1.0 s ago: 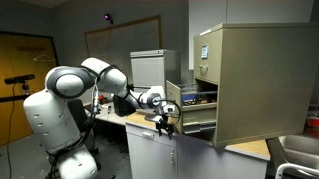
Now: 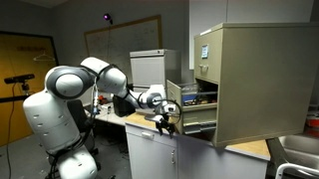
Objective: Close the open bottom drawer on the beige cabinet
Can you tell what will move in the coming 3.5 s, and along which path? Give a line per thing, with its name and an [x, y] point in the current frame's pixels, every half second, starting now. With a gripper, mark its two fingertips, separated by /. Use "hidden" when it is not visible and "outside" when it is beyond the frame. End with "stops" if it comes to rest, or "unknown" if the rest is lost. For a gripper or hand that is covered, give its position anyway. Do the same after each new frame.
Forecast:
beige filing cabinet drawer: [192, 107] [192, 107] [192, 107] [196, 107] [202, 106] [205, 106] stops
gripper: [172, 139]/[162, 136] [174, 130]/[166, 129] [179, 119]/[177, 120] [183, 114]/[183, 114] [199, 112]/[199, 112] [209, 110]/[209, 110] [214, 110]/[214, 110] [215, 110]/[215, 110]

